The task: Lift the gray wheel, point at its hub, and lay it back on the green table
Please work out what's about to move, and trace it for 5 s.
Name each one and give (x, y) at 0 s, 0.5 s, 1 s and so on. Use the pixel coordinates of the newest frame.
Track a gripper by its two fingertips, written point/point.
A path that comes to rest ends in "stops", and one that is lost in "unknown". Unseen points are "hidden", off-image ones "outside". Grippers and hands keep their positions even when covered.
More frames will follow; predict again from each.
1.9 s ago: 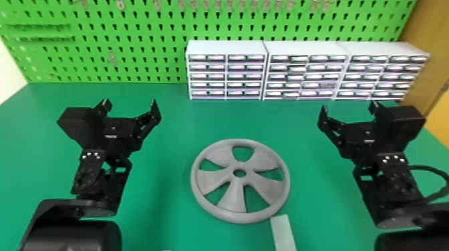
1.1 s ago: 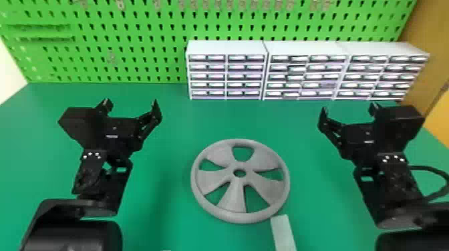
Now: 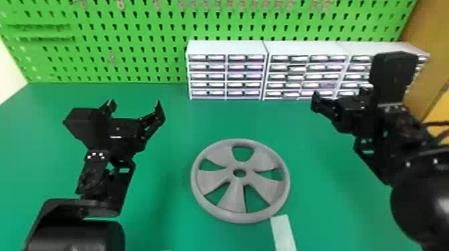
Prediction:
robot's left gripper: (117, 100)/(159, 101) (121, 101)/(163, 102) (124, 101)/(165, 103) (127, 102)/(168, 104) stops
robot's right gripper: (317, 92)/(359, 88) (311, 98)/(351, 93) (308, 102)/(348, 97) (298, 110)/(334, 104) (291, 129)/(324, 123) (285, 151)/(316, 146) (281, 155)/(310, 151) (276, 159)/(304, 155) (274, 165)/(302, 160) (272, 171)/(299, 166) (273, 172)/(285, 169)

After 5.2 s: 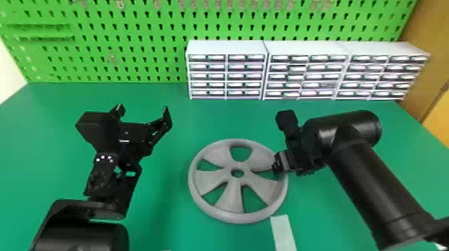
gray five-spoke wheel: (238, 180) (237, 182) (241, 173) (244, 150) (246, 127) (249, 105) (252, 89) (252, 85) (253, 80) (256, 75) (261, 67)
robot's left gripper: (126, 104)/(167, 107) (126, 105)/(167, 107) (126, 106)/(167, 108) (126, 106)/(167, 108) (127, 106)/(167, 108) (128, 106)/(168, 109) (129, 108)/(170, 109) (131, 108)/(171, 110) (136, 110)/(176, 112) (153, 113)/(193, 116) (163, 111)/(205, 122)
robot's right gripper: (276, 170)/(280, 169) (276, 171)/(279, 170) (279, 162)/(282, 162) (284, 141)/(287, 140) (287, 121)/(291, 121) (293, 94)/(297, 94) (299, 81)/(304, 81) (303, 72)/(308, 72) (310, 73)/(315, 73) (307, 60)/(312, 59) (315, 54)/(320, 53)

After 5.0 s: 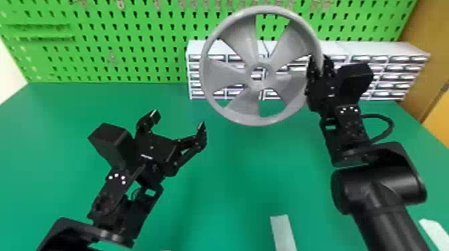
gray five-spoke wheel: (261, 67) (263, 67) (260, 69) (255, 71) (248, 72) (245, 74) (242, 76) (241, 77) stops
robot's left gripper: (163, 111)/(205, 122) (172, 105)/(196, 112) (190, 100)/(190, 100) (200, 101)/(200, 102) (213, 97)/(213, 97) (228, 86)/(229, 86) (239, 82)/(240, 82) stops
robot's right gripper: (315, 54)/(320, 53) (317, 55)/(322, 54) (313, 56)/(319, 55) (307, 57)/(312, 56) (301, 58)/(306, 58) (296, 60)/(301, 59) (294, 62)/(299, 61) (293, 62)/(298, 61) (293, 62)/(298, 61) (291, 60)/(296, 59) (291, 59)/(296, 58)

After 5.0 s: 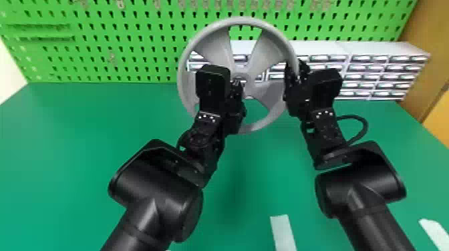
gray five-spoke wheel: (239, 76) (242, 74) (253, 75) (260, 76) (258, 78) (253, 81) (257, 92) (262, 103) (267, 114) (267, 127) (264, 135)
robot's left gripper: (240, 83)/(240, 83) (241, 83)/(241, 84) (208, 86)/(208, 86) (173, 92)/(173, 92) (168, 94)/(169, 94) (173, 98)/(174, 98) (174, 97)/(175, 97) (174, 97)/(175, 97) (175, 95)/(176, 95) stops
robot's right gripper: (291, 59)/(296, 58) (295, 58)/(299, 57) (305, 60)/(310, 59) (312, 63)/(317, 62) (310, 65)/(315, 65) (306, 69)/(310, 68) (307, 73)/(312, 72) (313, 87)/(317, 87) (318, 109)/(322, 109) (315, 120)/(320, 120) (310, 128)/(314, 128)

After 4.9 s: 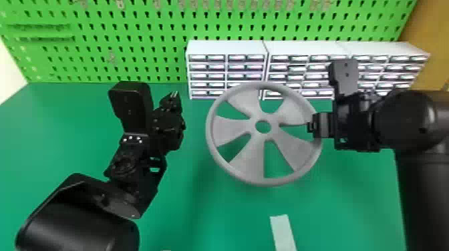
gray five-spoke wheel: (265, 133) (262, 145) (256, 157) (252, 169) (250, 178) stops
robot's right gripper: (311, 126)/(315, 126) (306, 139)/(310, 139) (295, 150)/(299, 151) (293, 164)/(297, 164) (291, 171)/(295, 171) (289, 177)/(296, 177) (281, 177)/(307, 176) (280, 170)/(310, 169) (288, 137)/(317, 139) (302, 106)/(333, 107) (324, 89)/(359, 92)

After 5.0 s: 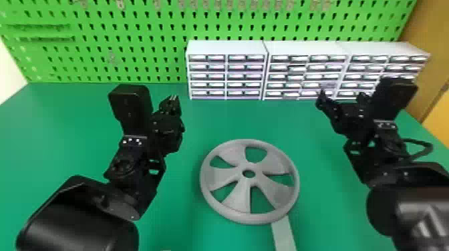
robot's left gripper: (178, 97)/(179, 97) (174, 98)/(175, 98) (162, 96)/(179, 97) (149, 102)/(189, 104) (143, 104)/(187, 105) (133, 71)/(180, 73) outside outside outside outside outside
robot's right gripper: (324, 89)/(359, 92) (335, 97)/(372, 100) (331, 100)/(368, 102) (328, 100)/(365, 102) (327, 102)/(363, 103) (330, 74)/(370, 74) (351, 3)/(401, 0) outside outside outside outside

